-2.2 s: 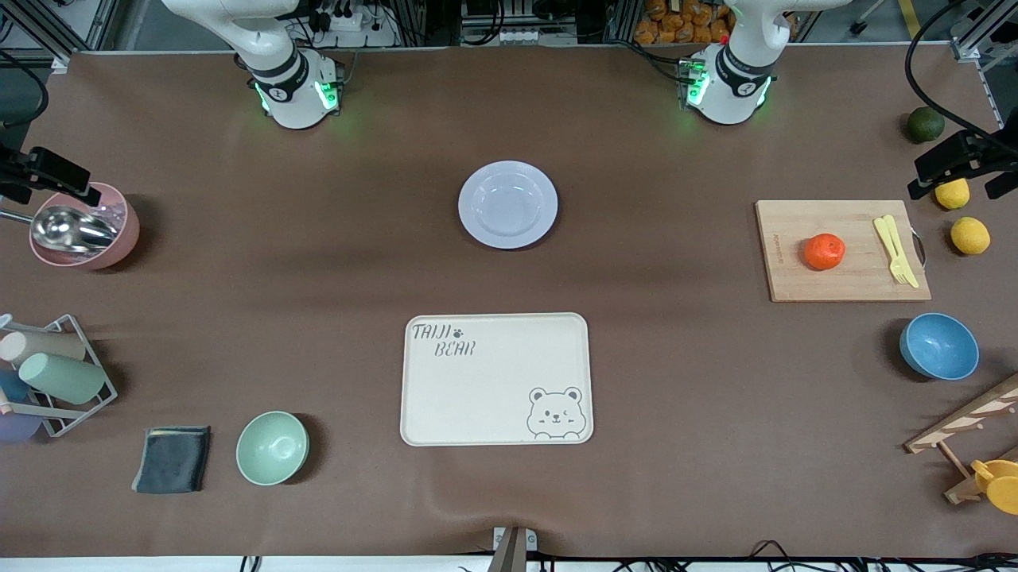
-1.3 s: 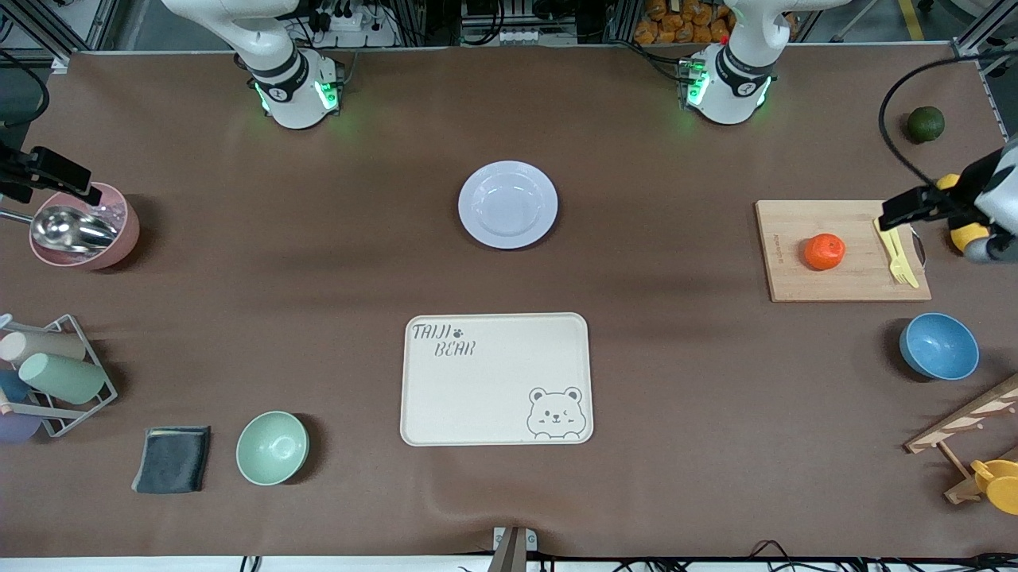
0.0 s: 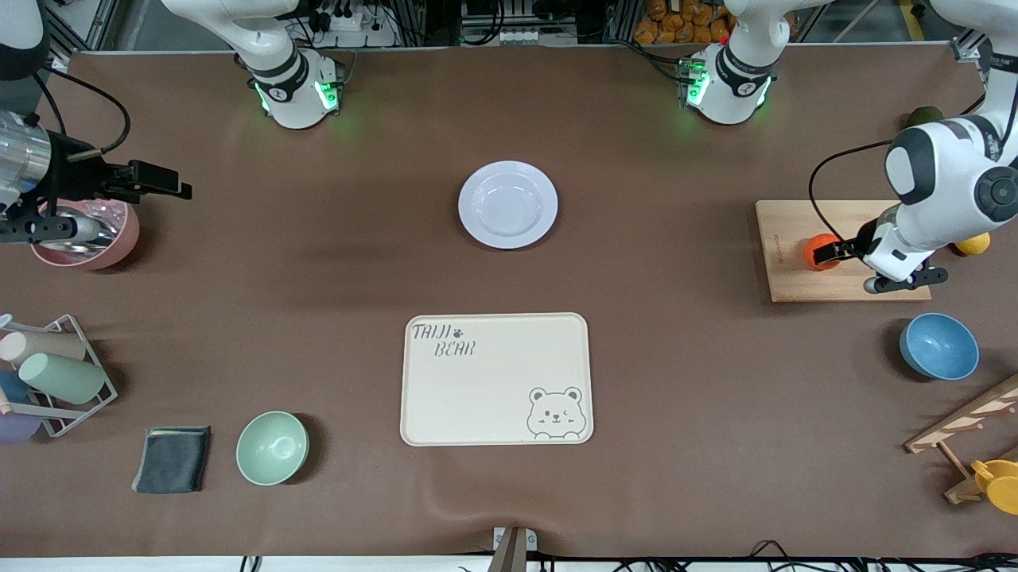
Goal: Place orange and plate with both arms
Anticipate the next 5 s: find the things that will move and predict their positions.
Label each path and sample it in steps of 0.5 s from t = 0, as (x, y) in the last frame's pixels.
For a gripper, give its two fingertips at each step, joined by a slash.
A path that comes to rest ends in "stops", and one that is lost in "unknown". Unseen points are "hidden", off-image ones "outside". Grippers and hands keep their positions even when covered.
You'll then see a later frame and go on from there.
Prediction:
orange: (822, 251) (822, 251) (822, 251) (822, 251) (821, 255) (786, 272) (682, 253) (561, 213) hidden hidden hidden
robot's left gripper: (818, 261)/(860, 253) (810, 262)/(851, 255) (808, 263)/(847, 255) (808, 260)/(846, 251) (810, 262)/(839, 256) (774, 284)/(806, 282) (670, 269)/(703, 261) (535, 216)/(566, 201) (493, 215)/(519, 198) (489, 214)/(513, 199) (491, 223)/(522, 202)
robot's right gripper: (142, 198)/(189, 193) (165, 200)/(210, 193) (213, 225)/(258, 216) (234, 223)/(278, 212) (231, 221)/(276, 209) (229, 219)/(273, 208) (225, 218)/(269, 208) stops

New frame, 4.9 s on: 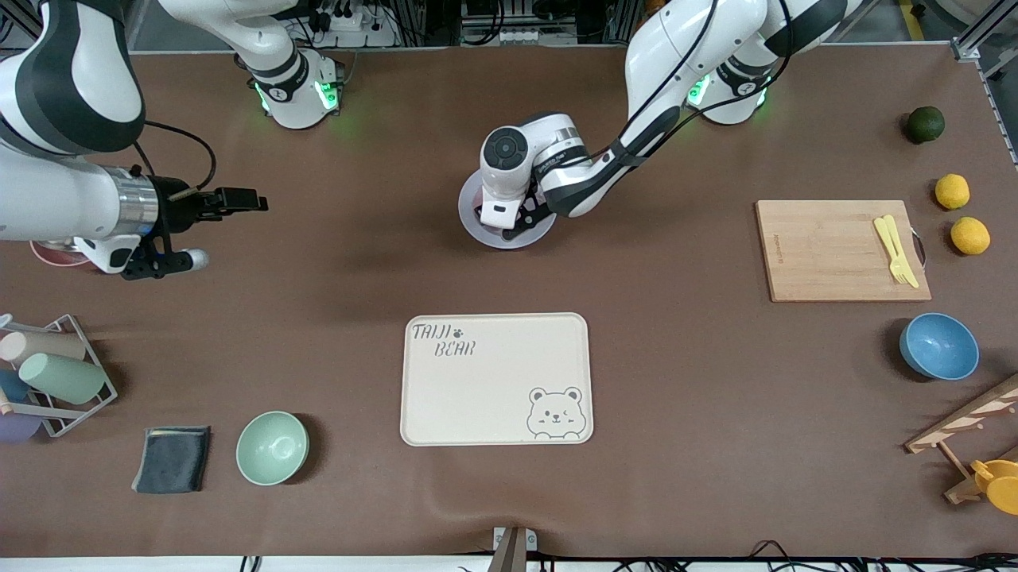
robot's left gripper: (492, 218)/(520, 200) (499, 260)/(531, 235) (623, 295)/(661, 262) (754, 328)/(803, 301) (885, 249)/(952, 239) (905, 227)/(971, 214) (882, 234)/(944, 223) (866, 248)/(924, 235) (849, 248)/(907, 231) (829, 245)/(886, 227) (830, 245)/(887, 227)
robot's right gripper: (222, 214)/(264, 204) (254, 203)/(291, 193) (319, 203)/(353, 193) (380, 201)/(411, 196) (392, 208)/(420, 204) (415, 208)/(441, 201) (433, 201)/(459, 193) (446, 203)/(469, 194) (452, 203)/(475, 193) (464, 197)/(485, 187) (466, 195)/(487, 186)

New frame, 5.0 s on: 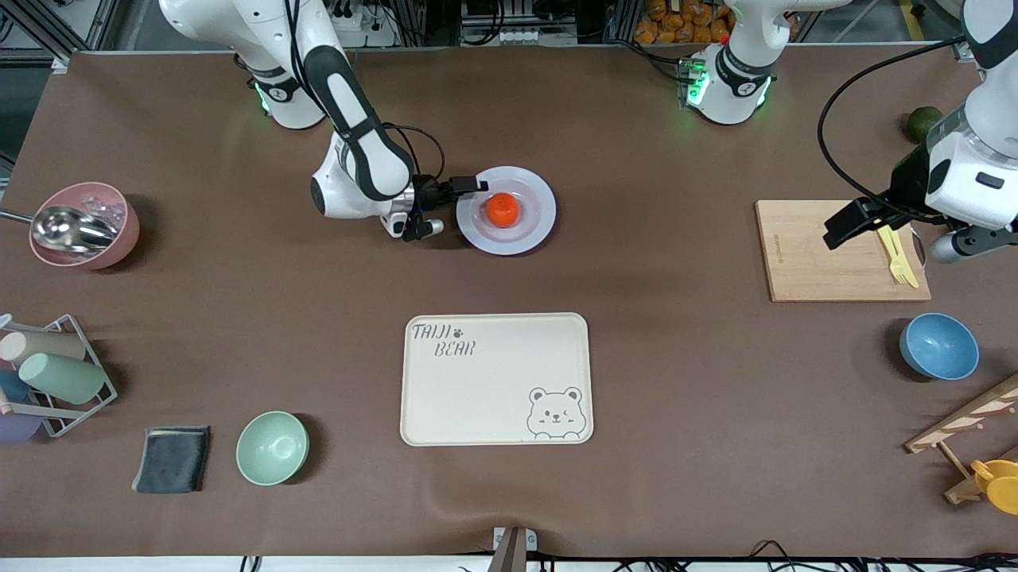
orange: (503, 210) (503, 210) (508, 209) (517, 209) (519, 213) (518, 223) (525, 251) (526, 293) (521, 327) (516, 355) (512, 362)
white round plate: (506, 210) (506, 210) (510, 210) (517, 211) (519, 214) (519, 225) (525, 252) (526, 295) (521, 329) (516, 356) (512, 364)
robot's right gripper: (466, 195)/(487, 186) (467, 195)/(488, 184) (479, 196)/(491, 191) (488, 194)/(490, 193) (489, 197)/(491, 196) (488, 203)/(490, 203) (498, 224)/(499, 224) (501, 269)/(502, 269) (496, 311)/(498, 312) (493, 325)/(494, 326) (488, 334)/(489, 335)

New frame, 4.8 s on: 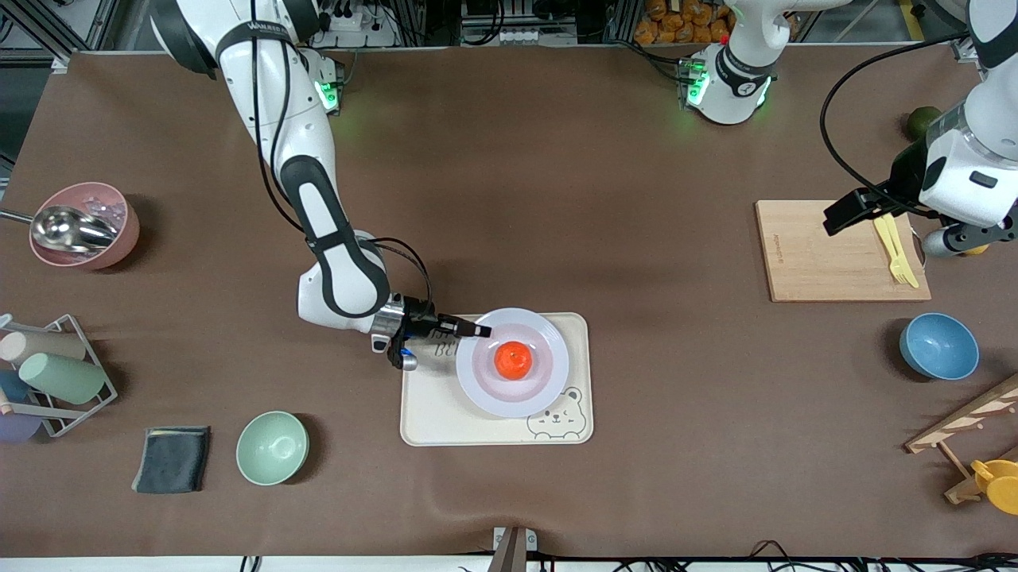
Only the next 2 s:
robot's right gripper: (489, 332)/(490, 333) (487, 336)/(489, 336) (479, 336)/(490, 339) (470, 335)/(487, 339) (451, 332)/(469, 333)

